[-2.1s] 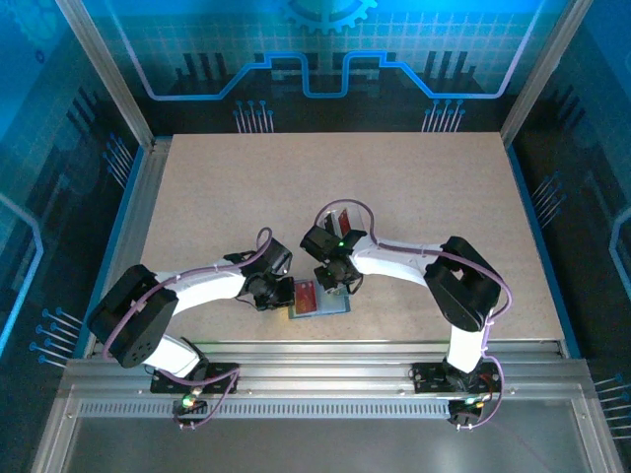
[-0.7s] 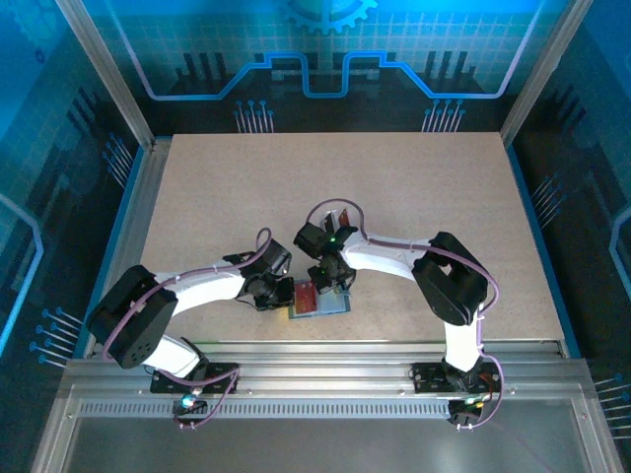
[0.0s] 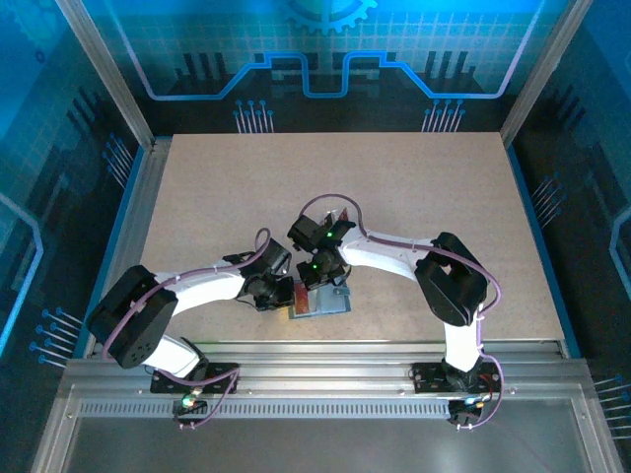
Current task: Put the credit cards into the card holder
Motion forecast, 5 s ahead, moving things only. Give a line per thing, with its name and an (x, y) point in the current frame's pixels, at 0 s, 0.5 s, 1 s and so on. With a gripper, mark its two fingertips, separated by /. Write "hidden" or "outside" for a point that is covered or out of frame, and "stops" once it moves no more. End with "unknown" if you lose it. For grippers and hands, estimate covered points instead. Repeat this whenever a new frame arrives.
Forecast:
robot's left gripper: (290, 305)/(291, 305) (291, 305)/(292, 305) (290, 305)/(293, 304) (274, 305)/(280, 304) (262, 302)/(276, 298) (268, 293)/(286, 288) (306, 239)/(319, 234) (317, 232)/(329, 228) stops
robot's right gripper: (312, 284)/(314, 283) (307, 291)/(317, 289) (300, 294)/(312, 292) (284, 286)/(296, 284) (268, 274)/(280, 271) (319, 234)/(334, 231) (343, 220)/(359, 216) (343, 221)/(358, 217) (340, 221)/(354, 217) (344, 219)/(356, 216) (346, 218)/(356, 215)

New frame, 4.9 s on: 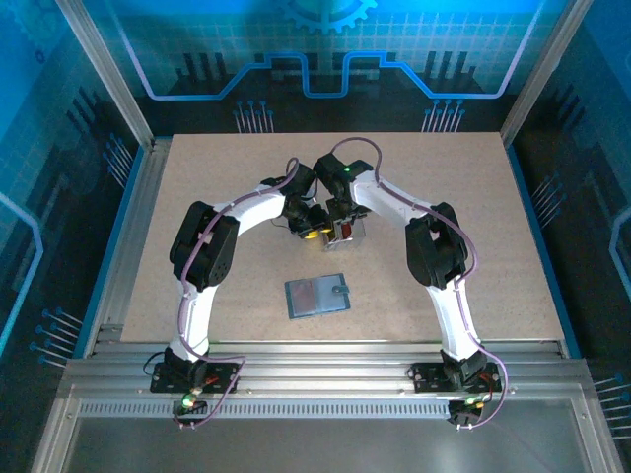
red credit card: (344, 224) (345, 224) (345, 224) (344, 223) (343, 222) (340, 240) (337, 258) (334, 274) (329, 278) (324, 281) (321, 281)
robot's left gripper: (317, 235)/(327, 231) (317, 234)/(327, 231) (317, 234)/(327, 231) (317, 234)/(327, 231) (317, 234)/(327, 231) (311, 228)/(324, 222) (286, 246)/(303, 241) (272, 289)/(293, 288) (274, 293)/(295, 292) (282, 294)/(299, 292) (286, 297)/(299, 295)
robot's right gripper: (346, 218)/(356, 215) (347, 217)/(354, 214) (348, 215)/(352, 214) (347, 214)/(348, 213) (343, 214)/(343, 214) (341, 214)/(342, 214) (345, 227)/(346, 227) (333, 269)/(334, 269) (331, 275)/(331, 275) (325, 274)/(326, 274) (322, 272)/(323, 272)

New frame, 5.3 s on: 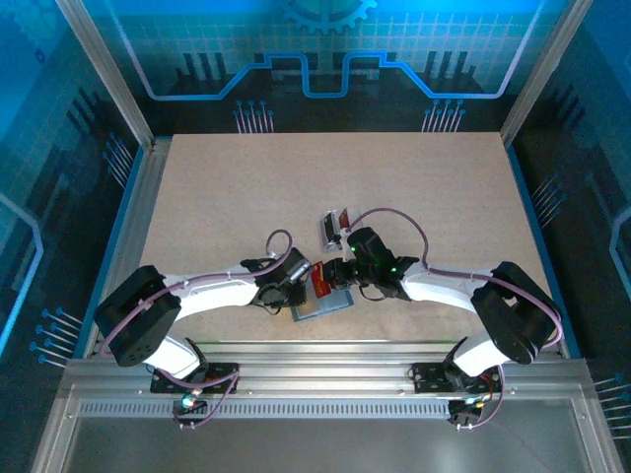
red credit card: (321, 279) (320, 281) (320, 282) (320, 283) (319, 284) (317, 285) (316, 288) (315, 290) (314, 292) stops
robot's right gripper: (323, 272)/(323, 272) (324, 273)/(324, 273) (323, 274)/(324, 274) (321, 274)/(321, 274) (321, 275)/(321, 275) (320, 276)/(320, 276) (318, 279)/(318, 279) (319, 283)/(319, 283) (318, 286)/(318, 286) stops

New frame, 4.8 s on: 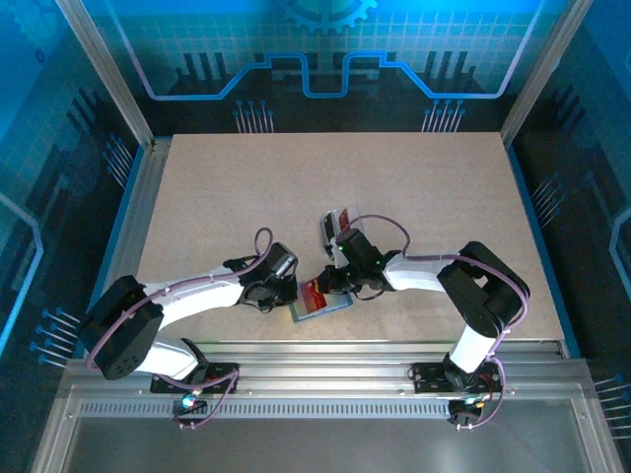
robot's right gripper: (318, 288)/(319, 288) (314, 291)/(314, 291) (310, 293)/(310, 293) (310, 295)/(317, 294) (311, 296)/(320, 295) (321, 281)/(327, 280) (334, 281)/(342, 278) (329, 284)/(336, 280) (331, 282)/(332, 282) (330, 281)/(331, 281) (317, 288)/(321, 286)

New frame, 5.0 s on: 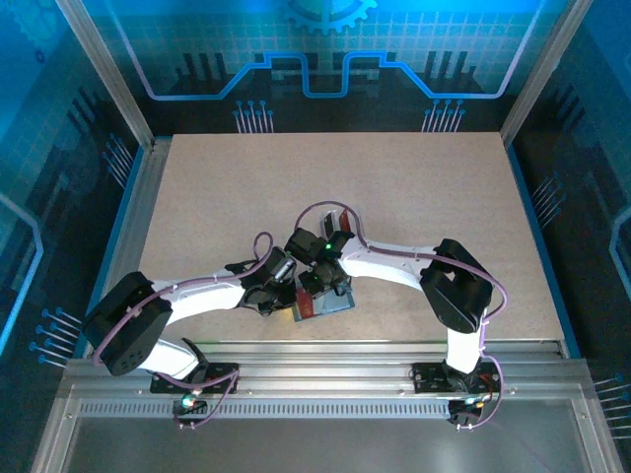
robot's right gripper: (317, 288)/(321, 286) (306, 291)/(313, 287) (308, 293)/(314, 290) (332, 276)/(341, 273) (329, 280)/(338, 275) (327, 286)/(335, 282) (328, 284)/(329, 284) (326, 281)/(326, 281) (314, 284)/(318, 282) (304, 287)/(311, 284) (292, 290)/(301, 288)

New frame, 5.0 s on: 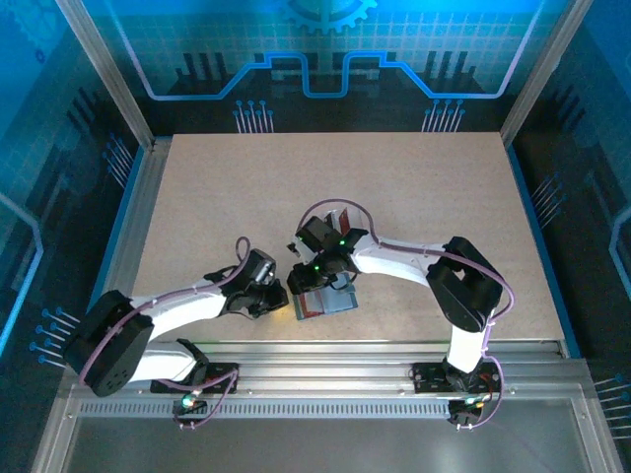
robot's left gripper: (282, 303)/(285, 301) (267, 305)/(274, 302) (271, 308)/(277, 306) (286, 303)/(291, 301) (286, 304)/(292, 302) (286, 305)/(291, 303) (287, 305)/(291, 303) (287, 305)/(291, 303) (287, 305)/(291, 303) (275, 300)/(282, 297) (259, 304)/(273, 296)
robot's right gripper: (293, 290)/(301, 288) (297, 279)/(308, 274) (338, 275)/(349, 271) (332, 276)/(342, 271) (331, 282)/(337, 279) (331, 280)/(331, 279) (318, 280)/(323, 277) (311, 291)/(320, 286) (308, 299)/(317, 294) (292, 298)/(304, 293) (309, 258)/(323, 253)

